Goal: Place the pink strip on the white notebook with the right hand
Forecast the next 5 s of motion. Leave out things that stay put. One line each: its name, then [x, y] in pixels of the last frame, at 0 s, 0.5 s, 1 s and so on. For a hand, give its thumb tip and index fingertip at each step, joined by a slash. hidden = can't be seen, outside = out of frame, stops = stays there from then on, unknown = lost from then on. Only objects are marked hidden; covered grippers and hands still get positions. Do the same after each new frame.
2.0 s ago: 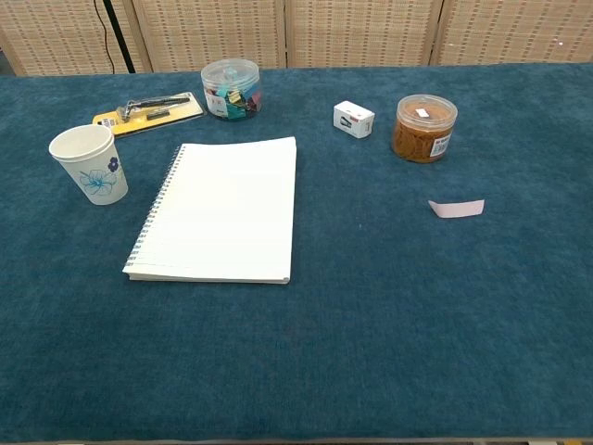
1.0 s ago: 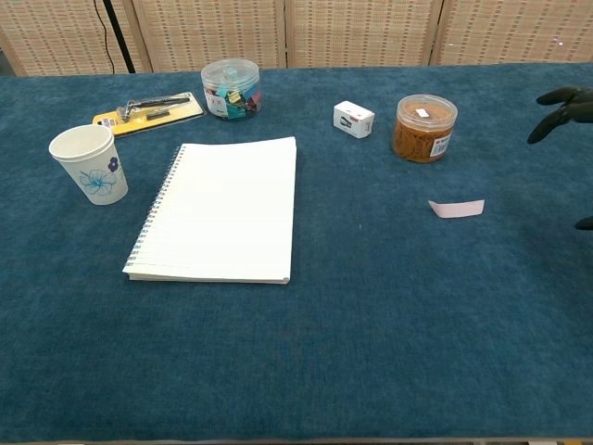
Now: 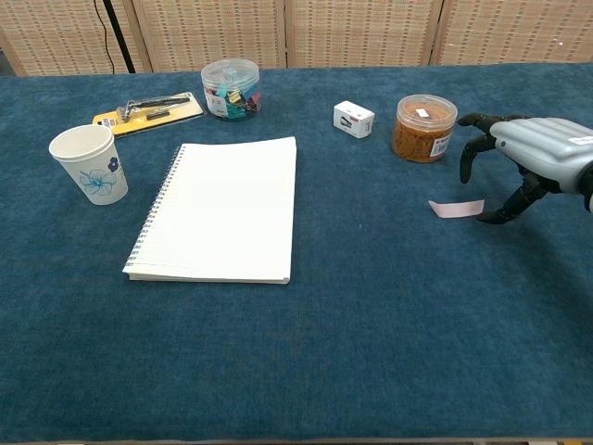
pink paper strip: [457, 210] [457, 210] [456, 211] [453, 203] [422, 186] [350, 180] [283, 191] [237, 216] [212, 238] [227, 242] [238, 240]
right robot hand: [477, 218]/[464, 182] [474, 215]/[470, 193] [467, 213]/[467, 203] [463, 203]/[465, 197] [432, 187]/[434, 181] [362, 179]/[362, 174] [295, 188]/[295, 184] [251, 212]/[250, 207] [228, 230]/[227, 226] [241, 234]/[234, 227] [261, 227]/[227, 199]

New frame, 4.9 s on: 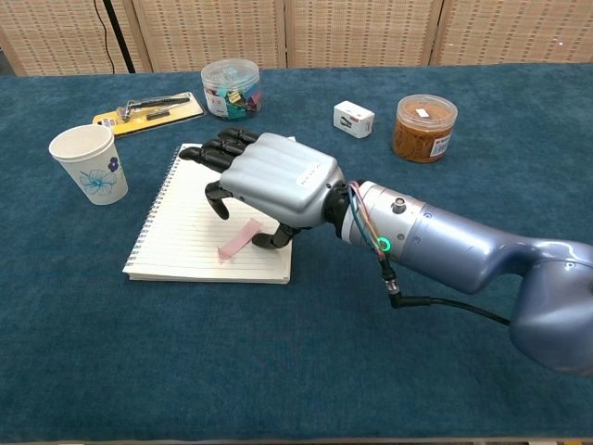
right robot hand: [253, 239]/[226, 218] [293, 179]/[230, 121] [430, 128]/[361, 35] outside outside outside outside outside outside outside outside
left robot hand: outside outside outside outside [0, 153]/[57, 78] [23, 214]/[100, 144] [95, 251]/[153, 186] [161, 271]/[193, 214] [204, 277]/[212, 226] [220, 294]/[225, 243] [220, 305]/[223, 251]

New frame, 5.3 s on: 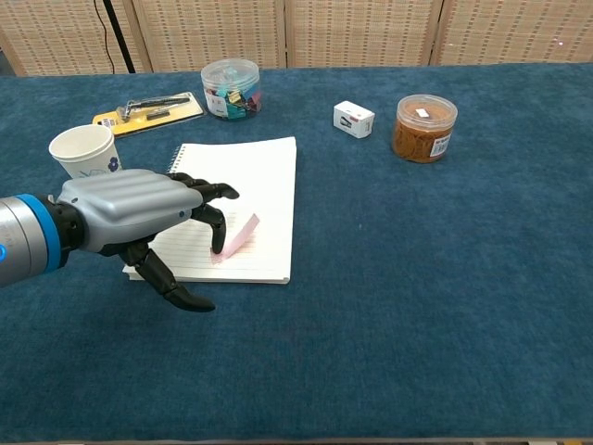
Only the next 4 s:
left robot hand: [214, 307]/[217, 252] [209, 309]/[213, 254] [208, 310]/[211, 255] [209, 313]/[212, 258] [211, 314]/[214, 260] [210, 310]/[211, 258] [211, 307]/[211, 258] [207, 286]/[211, 233] [187, 226]/[202, 165]

